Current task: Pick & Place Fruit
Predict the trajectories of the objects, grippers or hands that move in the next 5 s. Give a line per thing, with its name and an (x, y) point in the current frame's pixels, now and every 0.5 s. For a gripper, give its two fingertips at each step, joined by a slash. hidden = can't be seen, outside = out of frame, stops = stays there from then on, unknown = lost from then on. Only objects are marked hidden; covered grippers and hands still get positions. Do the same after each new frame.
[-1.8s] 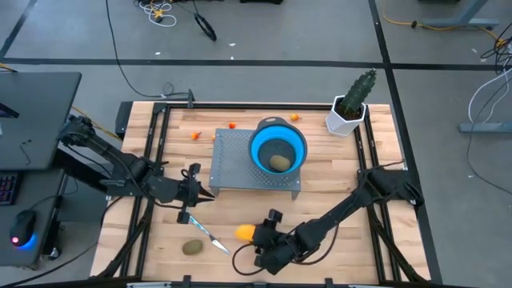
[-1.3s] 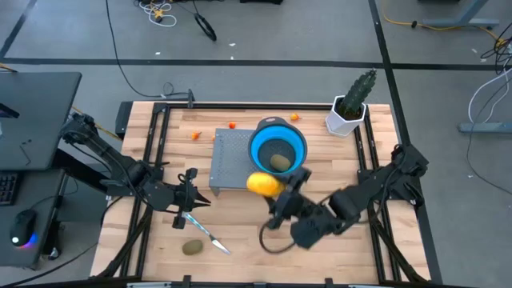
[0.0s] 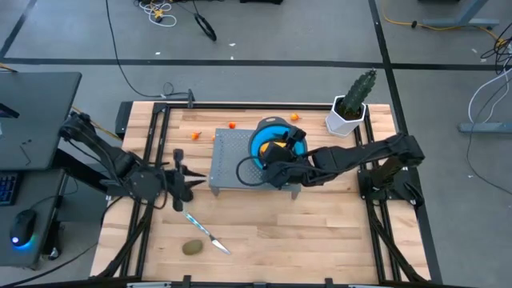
dark avocado: hidden hidden hidden hidden hidden hidden (180, 182) (180, 182) (182, 182) (183, 188) (199, 196)
robot's left gripper: (206, 175)/(206, 179) (195, 165)/(198, 175) (188, 171)/(194, 184) (184, 176)/(191, 190) (183, 176)/(192, 193) (181, 181)/(190, 197) (175, 181)/(184, 196) (177, 184)/(185, 199) (182, 187)/(187, 198) (190, 192)/(192, 205) (207, 192)/(208, 209)
robot's right gripper: (262, 151)/(273, 135) (253, 171)/(261, 151) (256, 201)/(261, 181) (251, 196)/(255, 175) (252, 197)/(257, 177) (252, 197)/(257, 177) (252, 198)/(257, 178) (252, 198)/(257, 178) (252, 197)/(257, 178) (248, 204)/(251, 184) (234, 220)/(232, 198)

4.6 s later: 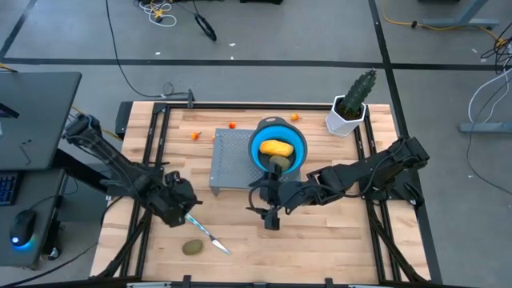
dark avocado: (183, 189) (204, 197) (218, 198) (224, 199) (230, 202) (231, 200) (243, 175) (258, 145) (265, 137) (269, 139) (269, 146)
robot's left gripper: (190, 195)/(191, 209) (211, 191)/(212, 209) (227, 190)/(226, 209) (237, 192)/(234, 212) (238, 195)/(236, 214) (238, 195)/(235, 215) (217, 189)/(213, 213) (208, 183)/(206, 206) stops
robot's right gripper: (247, 207)/(249, 186) (232, 217)/(230, 196) (228, 211)/(228, 193) (226, 207)/(226, 189) (226, 207)/(226, 190) (227, 205)/(228, 189) (238, 180)/(244, 165) (253, 145)/(264, 135) (256, 133)/(267, 123) (263, 153)/(270, 138) (266, 151)/(275, 133)

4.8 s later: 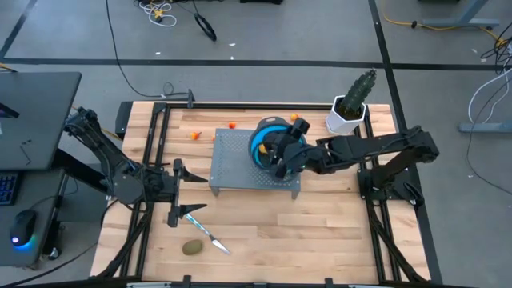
dark avocado: (271, 142) (266, 154) stops
brown kiwi: (193, 247) (193, 247) (193, 247) (193, 247) (193, 247) (193, 247) (193, 247) (193, 247) (193, 247) (195, 243) (202, 235)
robot's left gripper: (208, 181)/(207, 205) (208, 181)/(207, 205) (211, 195)/(206, 217) (201, 225)/(198, 245) (191, 241)/(192, 260) (191, 236)/(193, 255) (191, 236)/(194, 255) (185, 231)/(190, 249) (188, 234)/(191, 246) (186, 234)/(188, 245) (204, 215)/(208, 226)
robot's right gripper: (266, 149)/(274, 133) (261, 152)/(272, 133) (243, 183)/(244, 158) (249, 208)/(243, 184) (250, 214)/(243, 190) (249, 213)/(243, 188) (250, 213)/(243, 188) (250, 213)/(243, 188) (249, 211)/(243, 187) (249, 211)/(243, 187) (253, 226)/(243, 202)

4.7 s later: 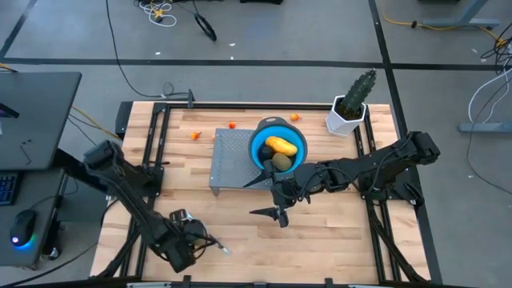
brown kiwi: (197, 241) (206, 231) (215, 222) (225, 211) (231, 214) (232, 214) (236, 199) (250, 172) (273, 155) (282, 143) (286, 144)
robot's left gripper: (192, 233)/(194, 245) (208, 210)/(212, 222) (215, 219)/(218, 230) (227, 207)/(227, 220) (235, 207)/(233, 222) (236, 207)/(234, 222) (237, 198)/(237, 214) (222, 189)/(223, 206) (216, 186)/(219, 201) (216, 182)/(220, 198) (217, 176)/(222, 190)
robot's right gripper: (250, 213)/(244, 188) (243, 226)/(236, 203) (232, 230)/(227, 209) (232, 230)/(226, 208) (231, 227)/(225, 205) (229, 222)/(226, 206) (227, 210)/(226, 196) (241, 178)/(247, 166) (267, 155)/(275, 143) (275, 143)/(283, 132) (274, 144)/(284, 129)

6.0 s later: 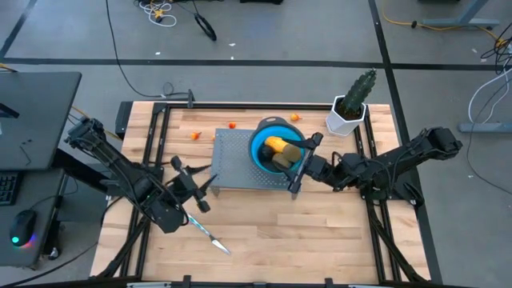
robot's left gripper: (212, 164)/(217, 173) (219, 154)/(225, 163) (185, 125)/(191, 132) (186, 135)/(194, 143) (187, 133)/(197, 140) stops

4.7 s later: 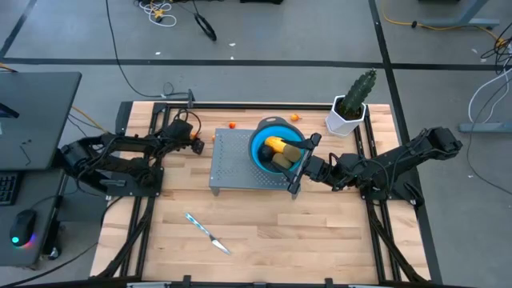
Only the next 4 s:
small red-orange fruit: (194, 137) (195, 137) (197, 137) (197, 135) (195, 124) (205, 138) (227, 158) (239, 166) (251, 174)
robot's left gripper: (190, 133)/(199, 138) (192, 135)/(198, 138) (197, 138)/(201, 141) (195, 136)/(200, 140) (194, 121)/(198, 124) (205, 134)/(204, 139) (231, 157)/(229, 163) (249, 173)/(248, 180) (253, 172)/(253, 179)
robot's right gripper: (272, 161)/(281, 141) (272, 161)/(281, 141) (272, 161)/(281, 141) (271, 162)/(280, 142) (271, 162)/(280, 142) (264, 174)/(269, 153) (252, 179)/(257, 158) (247, 184)/(250, 164) (247, 183)/(250, 163)

